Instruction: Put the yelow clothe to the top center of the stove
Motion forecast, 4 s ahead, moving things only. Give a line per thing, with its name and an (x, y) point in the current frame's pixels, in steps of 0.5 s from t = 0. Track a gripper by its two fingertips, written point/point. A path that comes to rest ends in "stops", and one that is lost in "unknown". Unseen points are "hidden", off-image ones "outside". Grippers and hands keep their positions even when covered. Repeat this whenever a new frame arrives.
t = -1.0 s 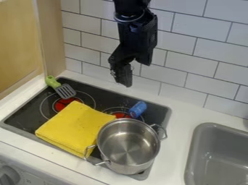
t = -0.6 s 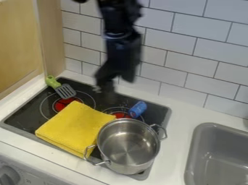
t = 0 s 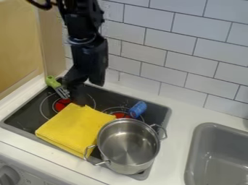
yellow folded cloth: (76, 128) (76, 128) (76, 128) (76, 128) (80, 123) (90, 109) (95, 102) (97, 101) (97, 103)
black robot gripper: (81, 105)/(98, 85) (77, 123)/(94, 100) (71, 139)/(89, 118) (72, 139)/(89, 119) (76, 132)/(92, 114) (86, 116)/(100, 101) (92, 108)/(105, 93) (94, 106)/(107, 92) (94, 108)/(107, 93)

